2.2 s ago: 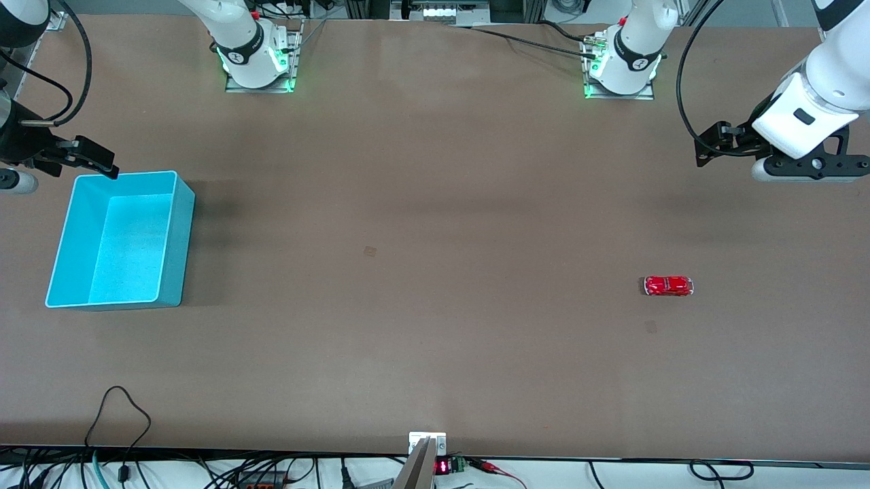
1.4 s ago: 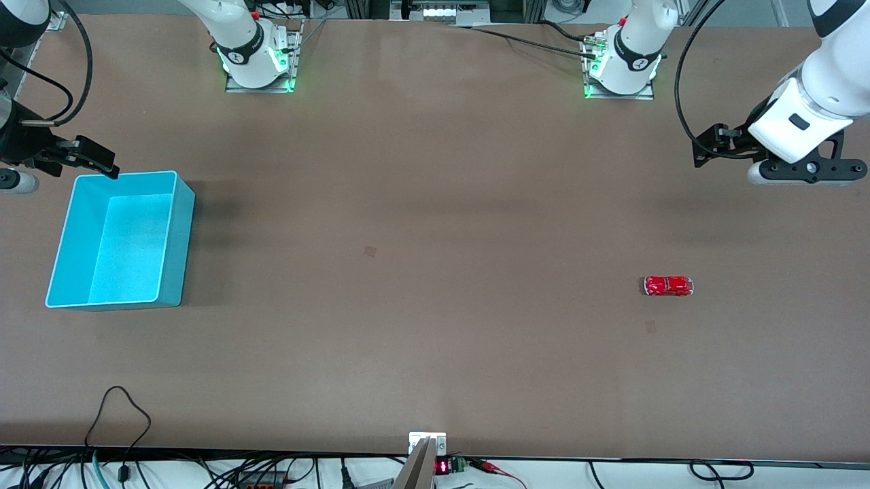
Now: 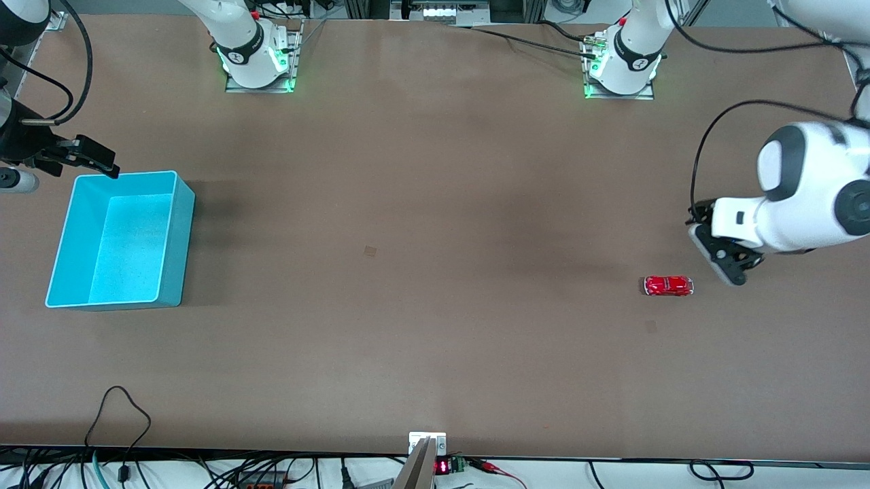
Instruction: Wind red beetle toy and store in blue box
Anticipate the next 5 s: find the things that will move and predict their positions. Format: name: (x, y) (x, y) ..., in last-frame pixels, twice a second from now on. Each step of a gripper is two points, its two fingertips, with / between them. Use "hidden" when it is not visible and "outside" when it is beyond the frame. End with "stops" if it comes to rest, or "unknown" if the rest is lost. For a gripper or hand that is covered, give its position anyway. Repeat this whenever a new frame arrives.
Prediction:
red beetle toy car: (667, 285) (667, 285) (667, 285) (671, 285) (680, 284) (690, 283) (702, 282) (720, 280) (666, 279) (563, 277) (436, 274)
robot's left gripper: (690, 222)/(716, 256) (676, 256)/(688, 292) (664, 260)/(673, 295) (665, 264)/(673, 298) (665, 275)/(667, 291) (667, 275)/(669, 291) (709, 273)/(713, 288) (724, 272)/(728, 288) (722, 270)/(727, 299) (736, 257)/(744, 294) (762, 224)/(776, 264)

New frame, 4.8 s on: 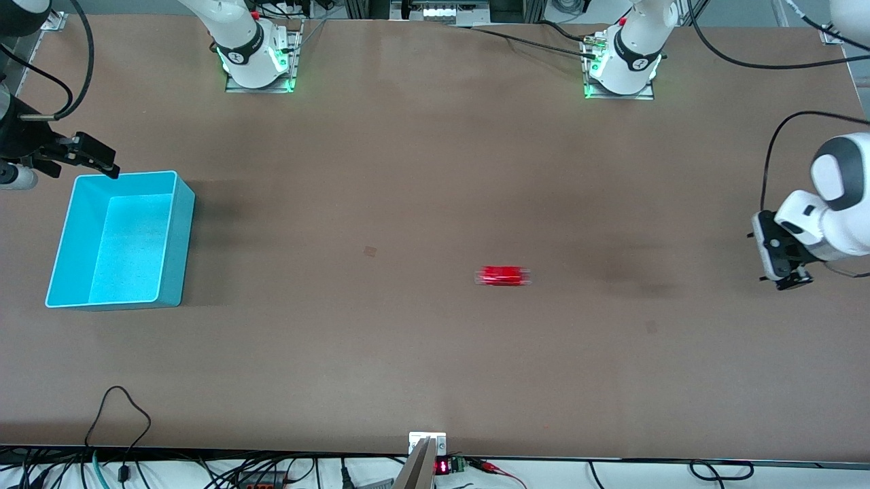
red beetle toy car: (503, 276) (342, 272) (224, 268) (209, 266) stops
robot's left gripper: (752, 237)/(763, 276) (773, 211)/(790, 252) (761, 191)/(790, 230) (755, 188)/(795, 220) (756, 196)/(805, 217) (737, 210)/(793, 215) (735, 191)/(787, 195) stops
robot's right gripper: (61, 173)/(114, 174) (63, 173)/(117, 173) (59, 173)/(113, 173) (77, 184)/(128, 184) (127, 212)/(172, 212) (134, 228)/(178, 221) (153, 246)/(193, 234) (162, 273)/(191, 247) (190, 284)/(208, 250) (208, 282)/(218, 248) (213, 273)/(220, 240)

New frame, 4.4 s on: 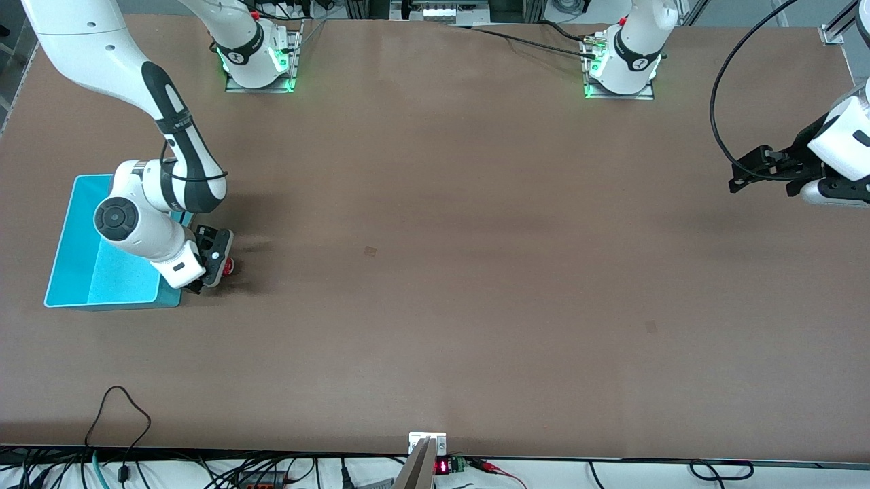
red beetle toy car: (209, 266) (206, 271) (203, 276) (192, 280) (155, 280) (127, 257) (136, 236) (139, 239) (142, 242) stops
robot's right gripper: (207, 283)/(218, 249) (213, 273)/(220, 240) (213, 271)/(217, 253) (195, 293)/(206, 275) (155, 292)/(174, 278) (121, 263)/(141, 258) (127, 245)/(145, 245) (135, 252)/(155, 251) (108, 258)/(145, 256) (76, 259)/(120, 254) (96, 233)/(144, 234)

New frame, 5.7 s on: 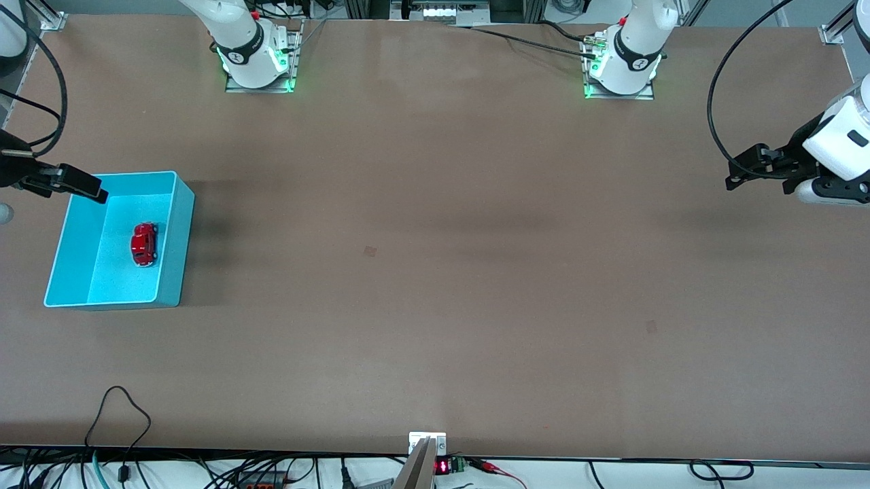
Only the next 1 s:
robot's right gripper: (53, 192)/(102, 198) (56, 180)/(106, 185) (56, 172)/(107, 174)

